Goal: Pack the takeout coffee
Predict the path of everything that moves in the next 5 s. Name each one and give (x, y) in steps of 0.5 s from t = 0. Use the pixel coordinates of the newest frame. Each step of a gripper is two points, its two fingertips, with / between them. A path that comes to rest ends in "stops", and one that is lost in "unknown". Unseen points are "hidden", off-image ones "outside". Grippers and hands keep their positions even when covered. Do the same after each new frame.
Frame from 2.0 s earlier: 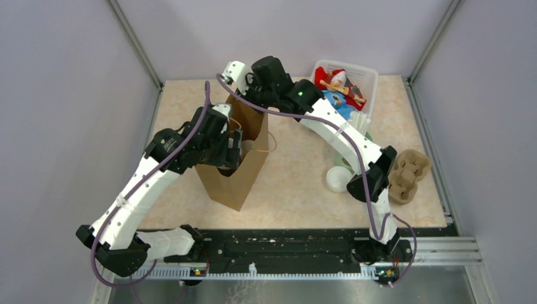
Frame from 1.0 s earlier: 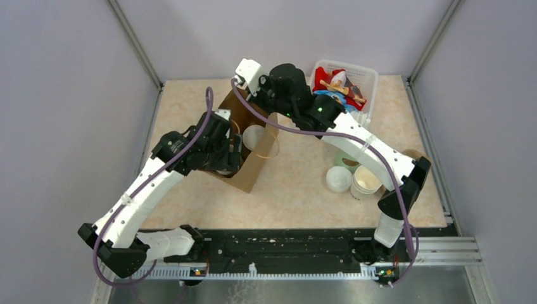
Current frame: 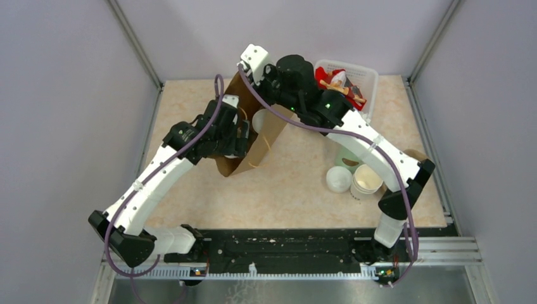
brown paper bag: (250, 125) (262, 117) (268, 114) (270, 108) (269, 107) (263, 107) (264, 117) (267, 124) (269, 126) (270, 134) (270, 134)
lidded white coffee cup: (262, 121) (271, 114) (277, 111) (282, 105) (281, 105) (277, 108) (280, 120) (283, 127) (284, 128) (287, 134) (287, 135)
lidded printed coffee cup: (235, 145) (244, 133) hidden hidden hidden (257, 109) (252, 116) (253, 125) (259, 134) (260, 141) (260, 141)
robot's left gripper: (220, 145)/(244, 148) (226, 134)/(250, 138) (235, 132)/(257, 138) (239, 127)/(261, 133) (237, 123)/(259, 130) (240, 115)/(262, 124) (231, 114)/(254, 123) (231, 124)/(253, 134) (237, 132)/(257, 143) (239, 137)/(259, 147) (238, 137)/(258, 148)
robot's right gripper: (254, 83)/(254, 83) (263, 81)/(263, 81) (270, 80)/(270, 80) (274, 77)/(274, 77) (277, 78)/(277, 78) (287, 88)/(287, 88) (284, 88)/(284, 88) (298, 108)/(298, 108) (291, 100)/(302, 101) (273, 96)/(294, 91) (275, 106)/(301, 97)

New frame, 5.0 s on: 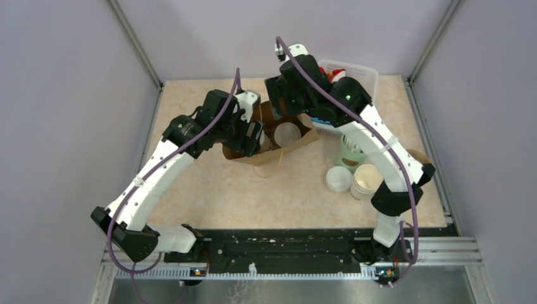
brown paper bag: (270, 134) (270, 134) (259, 137) (245, 142) (247, 140) (252, 136) (256, 135) (251, 140) (249, 146) (247, 143) (246, 136)
lidded white coffee cup: (287, 135) (286, 136) (278, 140) (262, 149) (265, 147) (268, 143) (264, 141) (263, 145) (262, 145) (261, 143) (261, 140)
lidded printed coffee cup: (260, 141) (260, 142) (251, 143) (237, 141) (237, 148) (240, 153) (243, 149) (250, 147) (243, 150) hidden hidden
robot's left gripper: (238, 137)/(258, 148) (238, 137)/(258, 148) (228, 136)/(250, 147) (211, 134)/(234, 146) (220, 145)/(241, 157) (218, 145)/(239, 156) (222, 140)/(244, 151) (232, 151)/(252, 161) (219, 158)/(241, 167) (212, 150)/(235, 155) (216, 143)/(239, 147)
robot's right gripper: (276, 106)/(303, 96) (284, 105)/(305, 97) (287, 102)/(288, 102) (279, 108)/(279, 108) (284, 108)/(284, 108) (285, 100)/(285, 100) (280, 100)/(280, 100) (285, 122)/(286, 122) (288, 133)/(288, 133) (286, 133)/(286, 133) (284, 127)/(284, 127)

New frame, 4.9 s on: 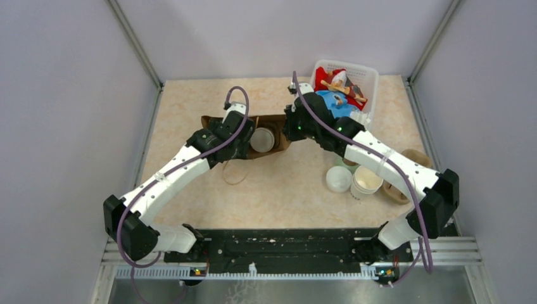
robot's right gripper: (283, 130)/(283, 130) (282, 122)/(282, 122) (280, 126)/(280, 126) (277, 129)/(277, 129) (278, 130)/(278, 130) (280, 129)/(280, 129) (274, 115)/(286, 111) (264, 126)/(282, 118) (251, 128)/(260, 125) (246, 128)/(255, 128) (240, 118)/(240, 118)

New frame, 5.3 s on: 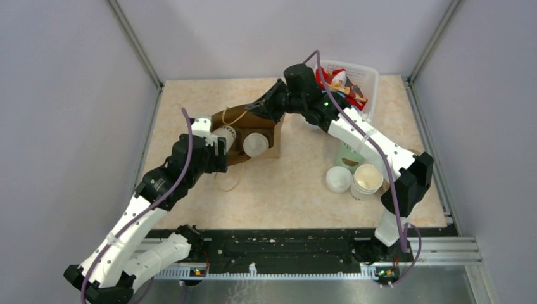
brown paper bag: (243, 135) (239, 136) (235, 137) (235, 136) (234, 136) (232, 135) (230, 135) (231, 136) (233, 138) stops
lidded white coffee cup: (256, 144) (254, 143) (253, 141) (253, 141) (252, 140) (250, 140) (248, 139) (248, 135) (249, 138) (250, 143) (251, 144)
robot's left gripper: (203, 153)/(226, 155) (207, 149)/(229, 151) (207, 143)/(229, 144) (208, 143)/(230, 143) (207, 145)/(230, 146) (203, 149)/(226, 148) (205, 149)/(227, 148) (205, 150)/(226, 149) (205, 147)/(227, 145) (209, 150)/(231, 153) (214, 149)/(234, 156)
robot's right gripper: (247, 109)/(247, 109) (246, 119)/(246, 119) (252, 100)/(264, 111) (254, 136)/(277, 134) (266, 123)/(270, 122) (271, 132)/(271, 132) (271, 122)/(271, 122) (269, 132)/(269, 132) (269, 119)/(270, 119) (269, 124)/(269, 124) (267, 119)/(267, 119)

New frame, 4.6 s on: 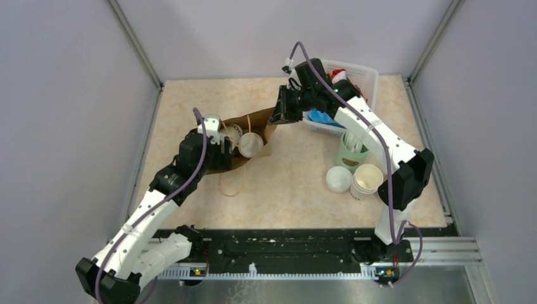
brown paper bag: (237, 141) (237, 140) (237, 137) (238, 139) (241, 136) (242, 136) (241, 139) (241, 140) (244, 138) (247, 136) (250, 139)
lidded white coffee cup: (250, 144) (251, 144) (247, 144) (248, 147) (250, 143) (251, 143) (251, 145) (252, 147) (254, 144) (257, 140) (262, 144)
lidded printed coffee cup: (231, 136) (235, 136) (231, 138) (230, 149) hidden hidden hidden (224, 147) (227, 146) (232, 146) (238, 150)
robot's left gripper: (210, 149)/(232, 153) (213, 149)/(233, 156) (207, 146)/(229, 153) (207, 156)/(228, 162) (212, 152)/(232, 158) (213, 156)/(232, 162) (212, 151)/(234, 155) (211, 149)/(237, 151) (215, 142)/(242, 140) (222, 136)/(245, 126) (239, 136)/(256, 132)
robot's right gripper: (270, 123)/(270, 123) (268, 116)/(268, 116) (269, 114)/(270, 114) (271, 112)/(271, 112) (271, 110)/(271, 110) (270, 109)/(270, 109) (270, 108)/(271, 108) (274, 106)/(274, 106) (283, 104)/(283, 104) (280, 98)/(280, 98) (281, 105)/(281, 105)

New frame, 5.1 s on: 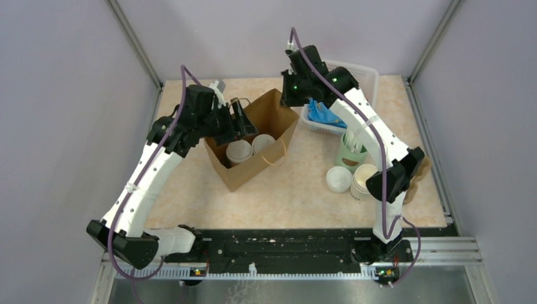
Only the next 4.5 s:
robot's left gripper: (240, 137)/(256, 130) (239, 148)/(255, 143) (235, 152)/(251, 150) (238, 141)/(258, 145) (224, 122)/(244, 117) (207, 143)/(227, 132) (215, 134)/(217, 133) (217, 126)/(217, 126) (220, 136)/(220, 136) (228, 150)/(228, 150)
robot's right gripper: (281, 104)/(281, 104) (281, 102)/(281, 102) (282, 99)/(282, 99) (282, 100)/(282, 100) (285, 105)/(285, 105) (284, 106)/(284, 106) (283, 108)/(284, 108) (284, 110)/(287, 109) (283, 125)/(285, 125) (291, 135)/(292, 134)

